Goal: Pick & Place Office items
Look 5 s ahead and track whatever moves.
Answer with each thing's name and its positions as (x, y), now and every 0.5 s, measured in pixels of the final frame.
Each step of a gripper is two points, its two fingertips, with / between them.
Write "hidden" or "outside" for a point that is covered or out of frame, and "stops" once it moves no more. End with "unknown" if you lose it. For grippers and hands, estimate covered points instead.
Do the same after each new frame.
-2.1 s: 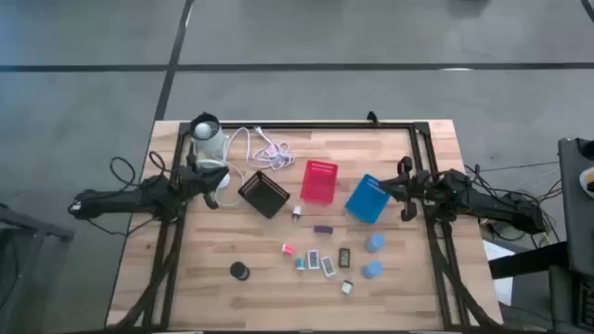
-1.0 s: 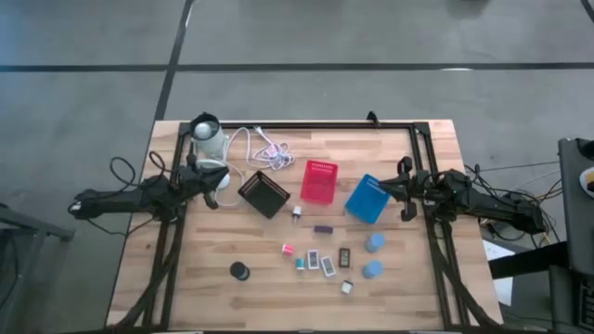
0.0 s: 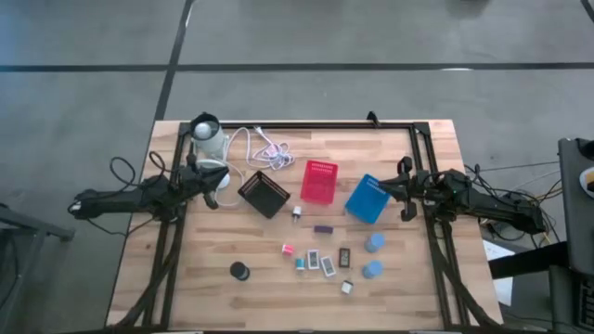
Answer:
robot's right gripper: (378, 185)/(378, 183) (378, 185)/(378, 183) (378, 185)/(378, 183) (382, 176)/(382, 175) (385, 167)/(385, 165) (381, 190)/(380, 188) (369, 224)/(369, 223) (375, 255)/(374, 246) (373, 275)/(368, 257) (374, 282)/(367, 260) (378, 282)/(371, 260)

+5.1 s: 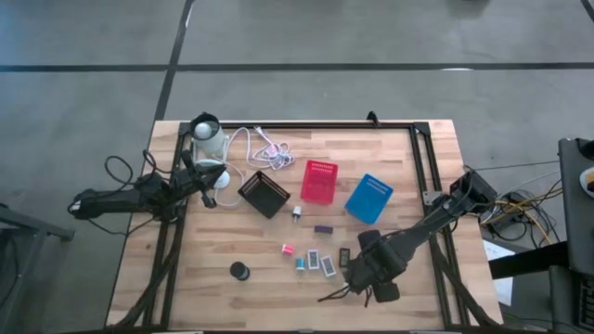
light blue cylindrical container: hidden hidden hidden hidden hidden hidden (359, 261) (355, 259) (348, 250) (341, 233) (354, 197)
robot's right gripper: (378, 282)/(371, 260) (378, 280)/(371, 260) (376, 276)/(370, 259) (376, 273)/(371, 261) (373, 275)/(369, 262) (372, 273)/(367, 259) (370, 262)/(367, 247) (369, 262)/(367, 247) (358, 244)/(357, 230) (354, 230)/(352, 216) (365, 193)/(367, 181)

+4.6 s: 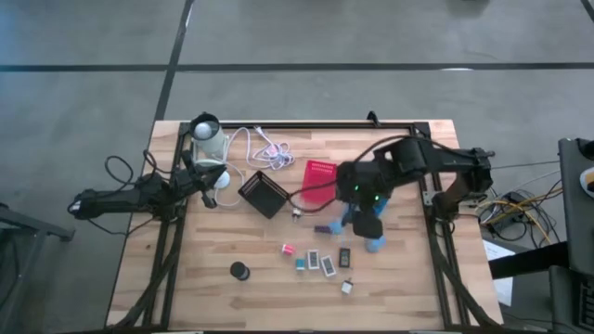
light blue cylindrical container: (339, 224) (359, 187) (360, 186) (361, 186) (363, 188) (365, 190) stops
robot's right gripper: (353, 219)/(352, 206) (369, 188)/(373, 177) (377, 188)/(380, 176) (375, 187)/(378, 176) (374, 192)/(377, 181) (373, 195)/(375, 185) (372, 196)/(375, 186) (369, 195)/(371, 184) (368, 195)/(370, 184) (367, 196)/(369, 182) (368, 190)/(371, 173)

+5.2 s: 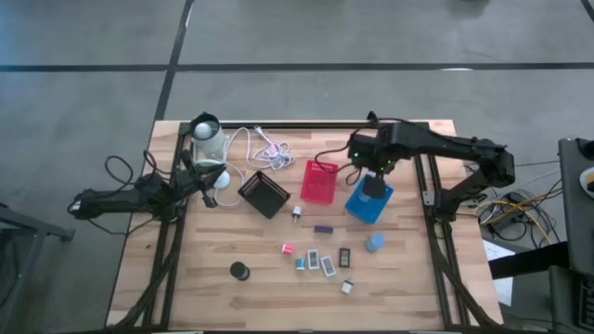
robot's left gripper: (223, 165)/(224, 167) (223, 165)/(225, 167) (224, 165)/(225, 168) (224, 165)/(225, 168) (224, 165)/(225, 167) (224, 166)/(225, 168) (230, 178)/(231, 181) (216, 155)/(216, 155) (247, 138)/(248, 139) (291, 155)/(291, 156) (317, 185)/(316, 187)
robot's right gripper: (371, 182)/(375, 166) (367, 164)/(369, 155) (383, 165)/(383, 164) (371, 191)/(371, 191) (379, 196)/(379, 196) (377, 194)/(377, 194) (378, 193)/(378, 193) (378, 193)/(378, 193) (377, 192)/(377, 192) (377, 187)/(377, 187) (376, 184)/(376, 183)

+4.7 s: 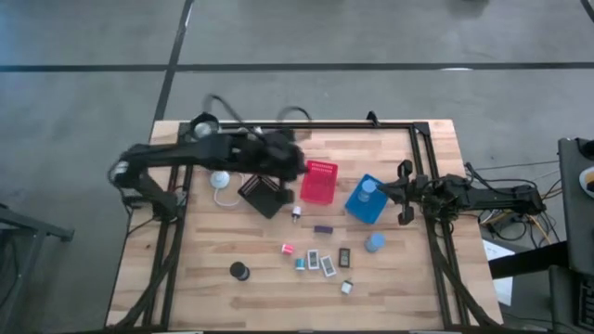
purple eraser: (323, 229) (323, 229) (323, 229) (323, 229) (323, 229) (323, 229) hidden hidden hidden (332, 219) (306, 192)
robot's left gripper: (305, 167)/(305, 168) (320, 197)/(319, 201) (326, 207)/(324, 220) (328, 214)/(326, 229) (331, 219)/(329, 233) (329, 220)/(327, 235) (328, 223)/(326, 237) (328, 227)/(327, 234) (331, 227)/(330, 231) (333, 215)/(332, 219) (313, 189)/(312, 194)

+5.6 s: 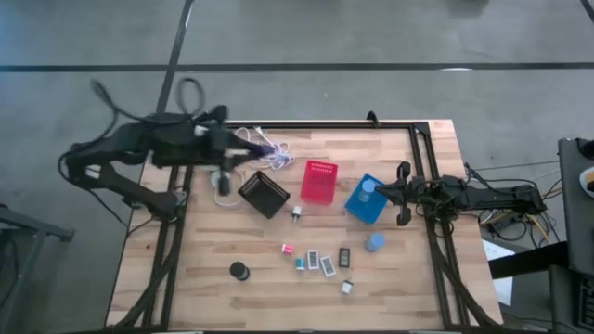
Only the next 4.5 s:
purple eraser: (265, 150) (219, 149) (206, 162) (213, 171) (215, 171) (217, 172) (218, 169) (222, 161) (235, 155) (251, 166)
robot's left gripper: (246, 138)/(246, 143) (213, 146)/(213, 150) (211, 161)/(211, 165) (217, 171)/(217, 175) (228, 182)/(229, 185) (224, 177)/(224, 181) (220, 168)/(221, 172) (226, 160)/(227, 164) (235, 154)/(237, 158) (250, 163)/(251, 167)

